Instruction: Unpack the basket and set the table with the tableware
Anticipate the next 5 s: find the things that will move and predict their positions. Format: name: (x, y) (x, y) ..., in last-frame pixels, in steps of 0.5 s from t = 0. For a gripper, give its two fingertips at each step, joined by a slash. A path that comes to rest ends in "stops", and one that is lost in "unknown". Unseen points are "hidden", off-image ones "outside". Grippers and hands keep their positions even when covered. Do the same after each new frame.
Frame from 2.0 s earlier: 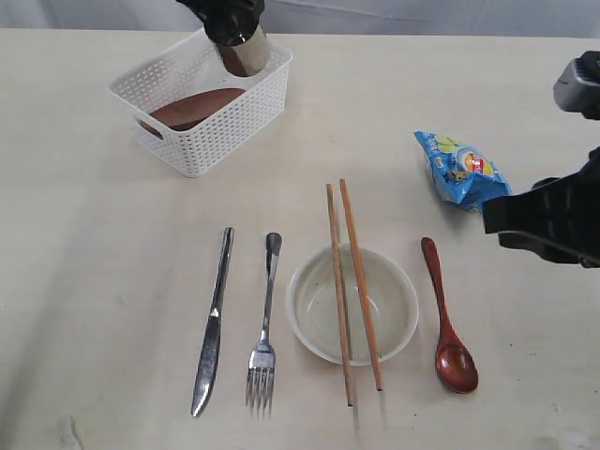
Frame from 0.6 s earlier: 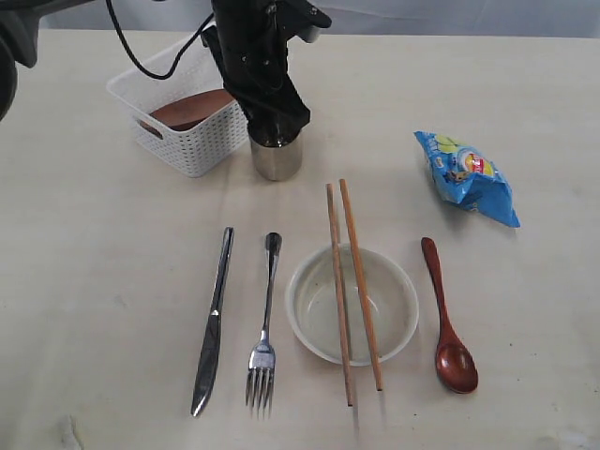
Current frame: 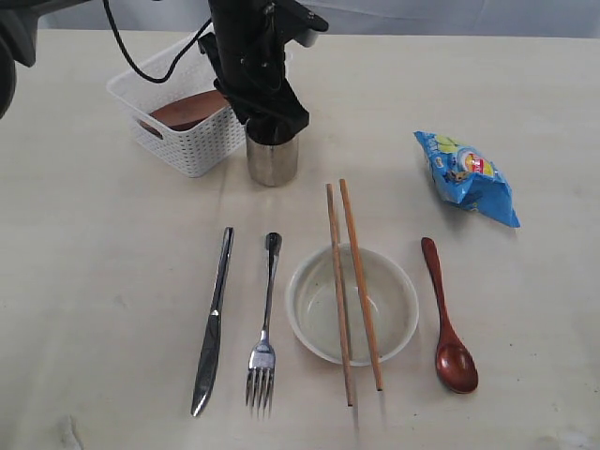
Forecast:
brown wooden plate: (194, 116) (194, 116) (194, 116) (194, 116) (194, 116) (194, 116) (194, 116) (196, 114) (197, 112) (197, 108) (194, 82)
robot's left gripper: (247, 120)/(266, 137) (246, 95)/(267, 113) outside/(248, 3) (128, 36)/(145, 60) (172, 71)/(170, 101) (179, 88)/(177, 119) (191, 93)/(189, 124) (191, 101)/(189, 131) (188, 115)/(184, 145) (192, 114)/(190, 143) (189, 100)/(188, 113)

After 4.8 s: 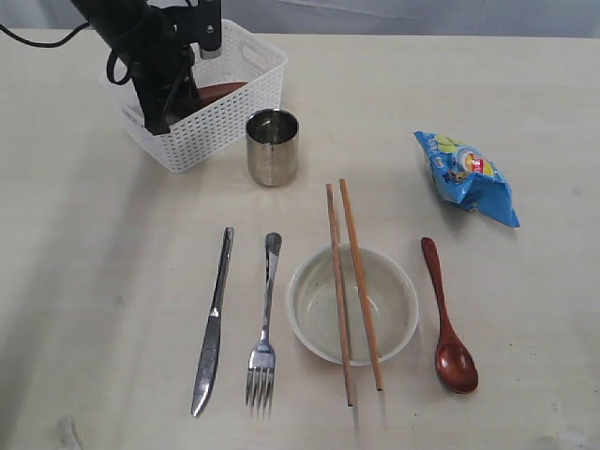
brown wooden plate: (197, 105) (190, 48) hidden hidden hidden (407, 33) (438, 40) (439, 41) (460, 50) (481, 59) (459, 83)
robot's left gripper: (191, 107)/(191, 122) (176, 68)/(176, 78) outside outside/(316, 8) (368, 4)/(364, 20) (382, 44)/(377, 57) (409, 51)/(404, 65) (409, 51)/(403, 65) (413, 48)/(408, 62) outside/(405, 56) (290, 11)/(290, 11)
robot's right gripper: outside outside outside outside outside (583, 76)/(584, 79) (515, 22)/(514, 82) (483, 18)/(481, 69) (441, 33)/(441, 50) (486, 22)/(486, 39) (465, 92)/(471, 105)

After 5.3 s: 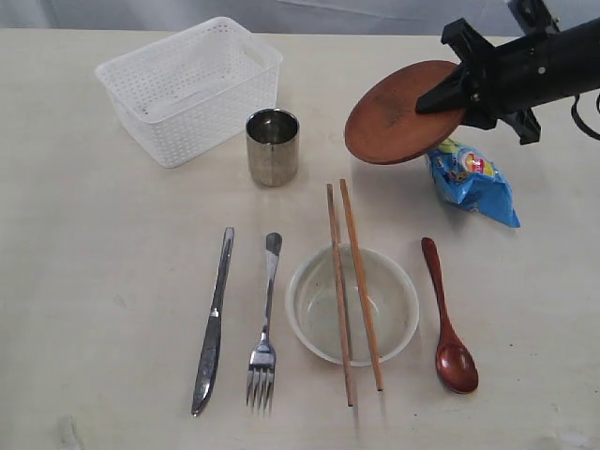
brown wooden plate: (407, 112) (398, 122) (376, 137) (381, 143) (379, 136) (372, 137) (371, 146) (365, 153) (354, 157) stops
blue chip bag: (467, 177) (467, 177) (467, 177) (467, 177) (467, 177) (467, 177) (472, 181) (478, 184) (484, 186) (485, 182) (487, 178)
robot's left gripper: outside (156, 14)/(156, 14) outside (137, 5)/(137, 5) (138, 9)/(138, 9) (142, 27)/(142, 27) stops
robot's right gripper: (420, 107)/(429, 117) (408, 116)/(418, 125) (384, 130)/(394, 137) (390, 139)/(401, 146) (386, 125)/(396, 132) (378, 136)/(387, 143) (383, 138)/(402, 150) (378, 132)/(411, 153) (429, 75)/(468, 93) (482, 188)/(544, 193) (479, 214)/(519, 216)

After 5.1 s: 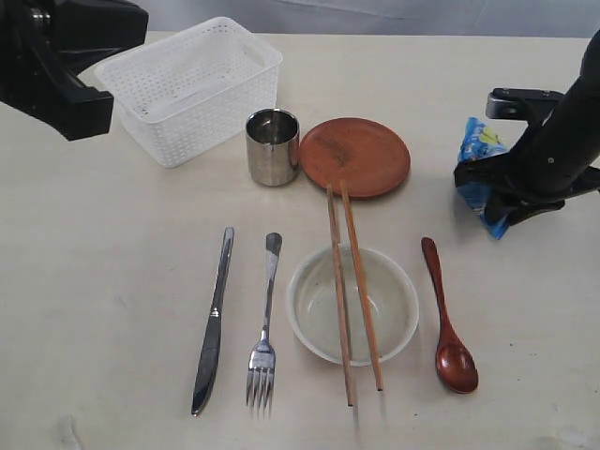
blue chip bag: (487, 177) (434, 141) (380, 105) (368, 146) (377, 145) (372, 148) (364, 149) stops
robot's left gripper: (141, 25)/(141, 25) (141, 25)/(141, 25) (141, 25)/(141, 25) (141, 25)/(141, 25) (141, 25)/(141, 25) (141, 25)/(141, 25) (141, 25)/(141, 25) (141, 25)/(141, 25) (45, 75)/(45, 75) (37, 75)/(37, 75) (34, 70)/(34, 70)
robot's right gripper: (490, 218)/(508, 219) (512, 156)/(513, 156) (409, 130)/(409, 130) (380, 174)/(419, 161) (365, 134)/(409, 123) (389, 117)/(389, 117) (368, 135)/(368, 135) (374, 93)/(374, 93) (496, 181)/(497, 181) (449, 253)/(449, 253) (429, 292)/(429, 292)

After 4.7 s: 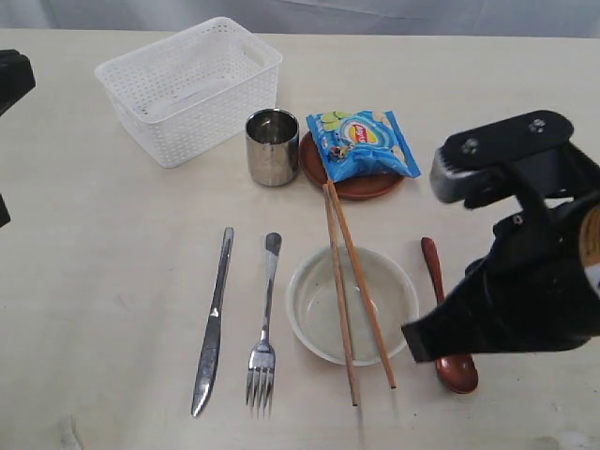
robot's left gripper: (36, 75)/(36, 75) (30, 64)/(30, 64) (29, 62)/(29, 62) (16, 54)/(16, 54) stops
robot's right gripper: (455, 303)/(455, 303) (373, 279)/(387, 277) (310, 274)/(393, 265) (314, 303)/(388, 291) (323, 314)/(383, 302) (323, 322)/(381, 311) (329, 324)/(387, 314) (338, 319)/(381, 312) (344, 318)/(375, 314) (344, 319)/(373, 315) (350, 318)/(367, 316)

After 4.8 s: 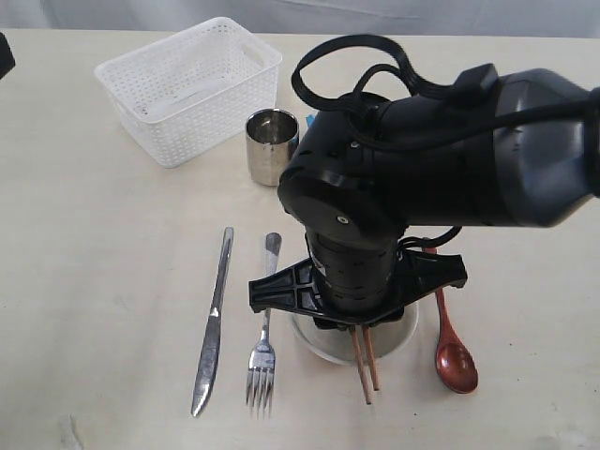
robot's right gripper: (344, 319)/(373, 315) (350, 318)/(367, 316) (339, 319)/(377, 314) (342, 311)/(384, 306) (348, 250)/(349, 250) (362, 227)/(363, 227) (528, 63)/(529, 63) outside outside outside outside

